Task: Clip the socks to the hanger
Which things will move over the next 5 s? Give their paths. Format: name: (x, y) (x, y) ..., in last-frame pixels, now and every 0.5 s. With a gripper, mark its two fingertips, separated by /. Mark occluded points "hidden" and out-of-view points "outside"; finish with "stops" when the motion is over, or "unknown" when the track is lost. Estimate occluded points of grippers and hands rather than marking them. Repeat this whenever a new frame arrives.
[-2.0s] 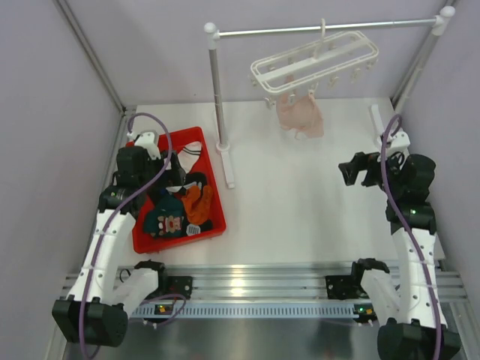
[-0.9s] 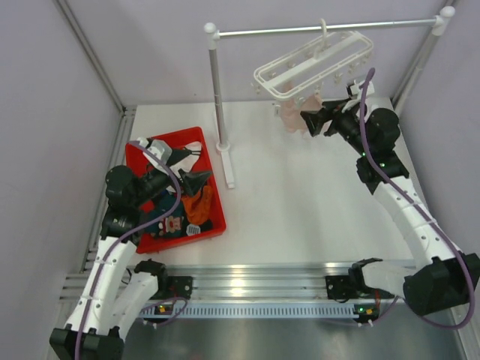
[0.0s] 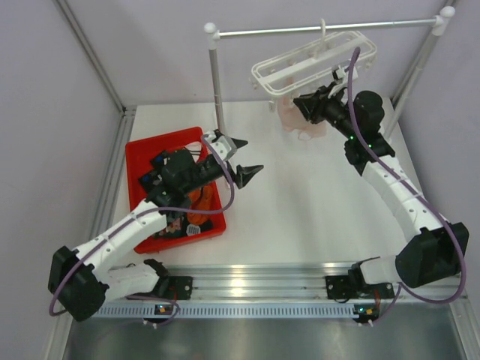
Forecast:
robot's left gripper: (248, 143)/(263, 165) (282, 130)/(294, 145) (287, 108)/(302, 120) (288, 95)/(304, 105) (296, 96)/(300, 99) (297, 101)/(301, 104) (298, 101)/(301, 105) (296, 102)/(302, 107) (277, 112)/(291, 125) (185, 135)/(202, 140) (167, 152)/(180, 153)
robot's right gripper: (294, 99)/(298, 97) (293, 100)/(295, 99) (295, 99)/(301, 97) (310, 93)/(322, 90) (310, 102)/(321, 94) (301, 100)/(311, 93) (292, 103)/(299, 97) (293, 99)/(295, 98) (294, 98)/(294, 98) (297, 98)/(297, 98) (299, 99)/(299, 99)

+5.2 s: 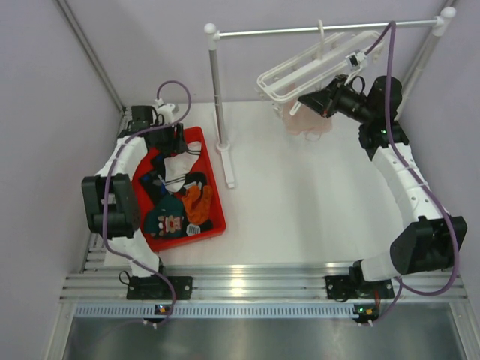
white sock with black stripes: (187, 157) (187, 157) (187, 157) (187, 157) (187, 157) (187, 157) (187, 157) (187, 157) (186, 157) (167, 153) (159, 161)
robot's left gripper: (176, 147)/(188, 150) (189, 145)/(199, 148) (194, 147)/(194, 147) (186, 144)/(193, 147) (168, 163)/(177, 165) (169, 164)/(177, 161) (169, 167)/(176, 163) (170, 168)/(176, 165) (174, 163)/(174, 163) (162, 143)/(162, 143) (143, 151)/(143, 151)

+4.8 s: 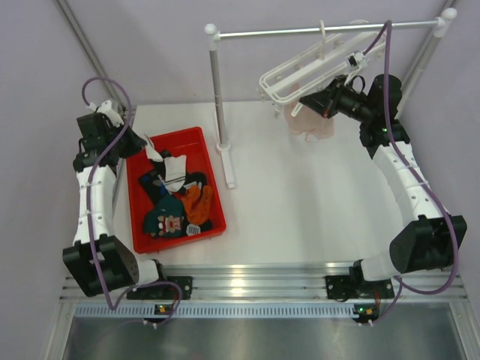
white sock with black stripes: (151, 149) (169, 175) (184, 164) (185, 163) (185, 163) (185, 163) (186, 162) (197, 151) (248, 152) (280, 149) (295, 139)
robot's left gripper: (146, 143)/(146, 143) (169, 163)/(169, 163) (191, 155)/(191, 155) (184, 151)/(196, 150) (191, 149)/(199, 152) (192, 157)/(197, 159) (193, 156)/(193, 156) (195, 139)/(195, 139) (252, 139)/(252, 139) (286, 143)/(286, 143) (292, 128)/(292, 128)

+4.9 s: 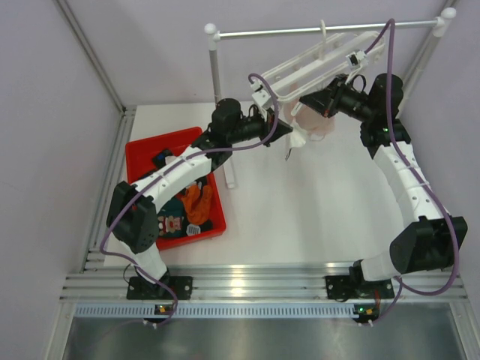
white clip hanger: (321, 65) (322, 65) (321, 65) (321, 65) (320, 65) (310, 64) (312, 64) (314, 64) (315, 62) stops
white sock with black stripes: (295, 139) (293, 135) (295, 132) (296, 129) (296, 128) (299, 125) (296, 124) (292, 123) (292, 123) (285, 120) (281, 116)
robot's left gripper: (292, 129)/(292, 129) (290, 125)/(290, 125) (291, 120)/(291, 120) (292, 117)/(292, 117) (292, 115)/(292, 115) (292, 112)/(294, 114) (280, 125)/(286, 131) (277, 118)/(284, 128) (274, 112)/(282, 122) (269, 104)/(279, 113) (260, 105)/(270, 112)
robot's right gripper: (301, 98)/(302, 98) (301, 98)/(302, 98) (302, 98)/(302, 98) (302, 98)/(302, 98) (301, 99)/(303, 98) (299, 102)/(304, 99) (305, 99)/(312, 97) (306, 105)/(312, 101) (306, 110)/(311, 105) (302, 112)/(307, 106) (299, 112)/(304, 105)

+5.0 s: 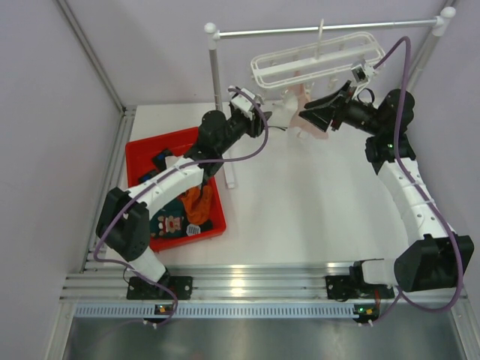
robot's left gripper: (260, 105)/(270, 112) (251, 96)/(262, 104) (261, 96)/(264, 99) (263, 98)/(266, 100) (263, 97)/(266, 100) (263, 102)/(266, 105) (265, 104)/(267, 108) (264, 105)/(267, 109) (261, 104)/(265, 108) (245, 108)/(254, 117) (180, 134)/(190, 136)
robot's right gripper: (299, 112)/(304, 105) (294, 117)/(302, 105) (288, 119)/(296, 106) (272, 112)/(278, 105) (263, 108)/(271, 99) (262, 104)/(270, 95) (259, 105)/(268, 96) (259, 102)/(266, 96) (263, 97)/(263, 96) (264, 96)/(264, 96) (267, 99)/(267, 98)

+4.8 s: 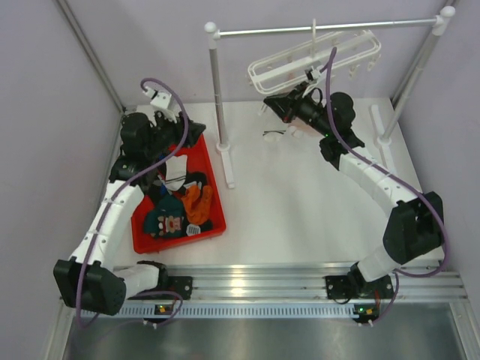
white sock with black stripes: (175, 173) (175, 173) (176, 173) (182, 170) (187, 163) (190, 164) (188, 171) (190, 172) (191, 174) (189, 176) (205, 150)
robot's left gripper: (194, 122)/(205, 126) (177, 157)/(187, 157) (181, 165)/(189, 166) (191, 164)/(191, 164) (188, 153)/(188, 153) (189, 155)/(189, 155) (185, 173)/(187, 174) (185, 159)/(192, 162) (187, 161)/(196, 165) (193, 165)/(194, 165) (198, 141)/(198, 142)

